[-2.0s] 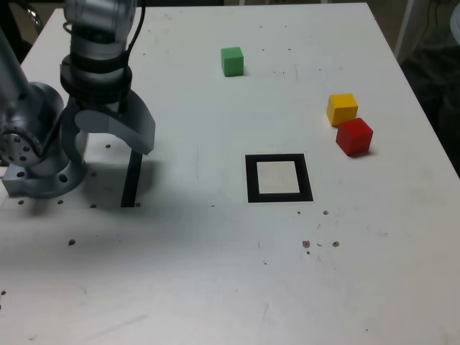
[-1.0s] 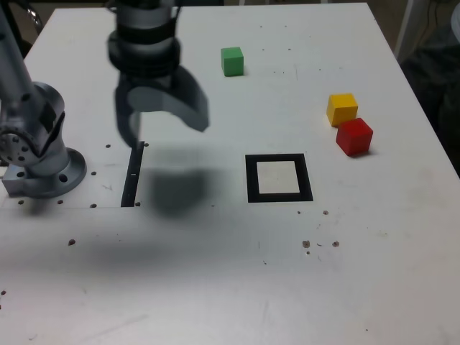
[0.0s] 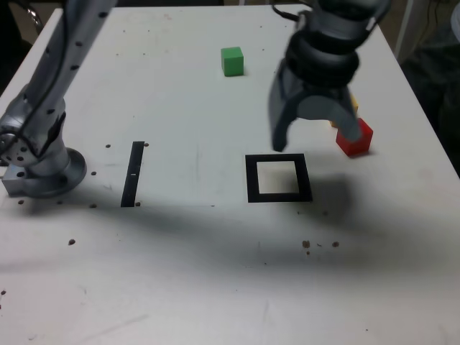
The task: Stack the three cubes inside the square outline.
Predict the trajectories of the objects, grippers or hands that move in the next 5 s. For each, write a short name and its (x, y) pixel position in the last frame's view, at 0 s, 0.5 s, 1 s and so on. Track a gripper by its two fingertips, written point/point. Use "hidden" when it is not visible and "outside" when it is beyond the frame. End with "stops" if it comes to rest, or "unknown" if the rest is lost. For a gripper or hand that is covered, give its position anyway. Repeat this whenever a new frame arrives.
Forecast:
red cube: (354, 137) (354, 137) (354, 137) (354, 137) (353, 135) (351, 134) (349, 132) (325, 139) (296, 149) (273, 159) (275, 164)
gripper: (341, 149)/(279, 139) (422, 123)/(356, 125) (397, 137)/(337, 135) (381, 143)/(330, 140) (361, 150)/(326, 146) (357, 142)/(335, 140) (359, 139)/(342, 137) (311, 133)/(293, 131) (273, 170)/(256, 167) (283, 166)/(266, 165) (305, 176)/(263, 172)

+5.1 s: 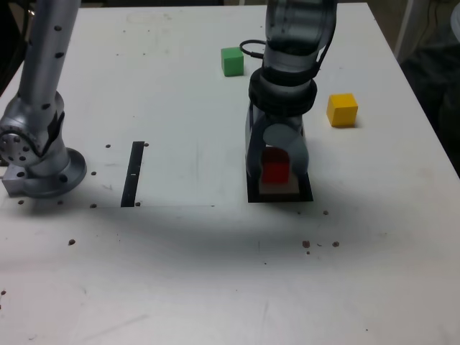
yellow cube: (342, 110) (342, 110) (342, 110) (342, 110) (348, 111) (351, 112) (348, 111) (341, 101) (323, 104) (297, 117) (272, 131)
gripper: (317, 175)/(260, 169) (330, 145)/(266, 139) (371, 90)/(307, 83) (386, 106)/(330, 98) (389, 116)/(338, 109) (379, 128)/(338, 121) (352, 123)/(336, 120) (347, 114)/(341, 113) (303, 110)/(295, 108) (265, 118)/(256, 117) (269, 141)/(260, 140)

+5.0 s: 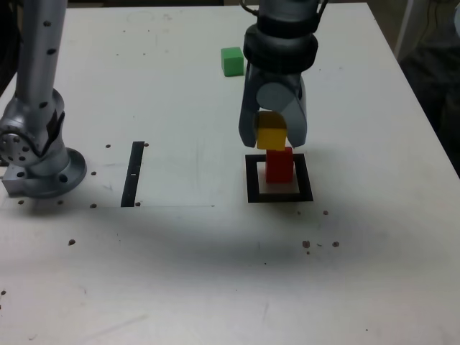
yellow cube: (272, 131) (282, 139) (278, 141) stops
green cube: (232, 62) (232, 62) (232, 62) (232, 62) (232, 62) (232, 62) (232, 62) (231, 62) (230, 62) (240, 60) (254, 58)
gripper: (269, 141)/(260, 140) (283, 150)/(271, 149) (309, 158)/(265, 150) (322, 158)/(260, 148) (298, 85)/(237, 77) (260, 25)/(206, 23) (251, 43)/(204, 38) (246, 67)/(210, 60) (234, 71)/(215, 67) (228, 71)/(216, 68) (253, 44)/(241, 42)

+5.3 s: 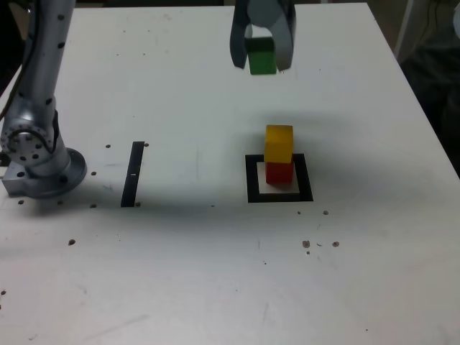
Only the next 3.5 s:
green cube: (262, 56) (268, 87) (270, 112) (273, 122) (280, 122) (285, 122) stops
gripper: (265, 68)/(252, 65) (271, 101)/(257, 97) (272, 125)/(258, 120) (286, 138)/(259, 129) (324, 144)/(260, 122) (311, 142)/(247, 119) (309, 98)/(238, 83) (219, 121)/(153, 99)

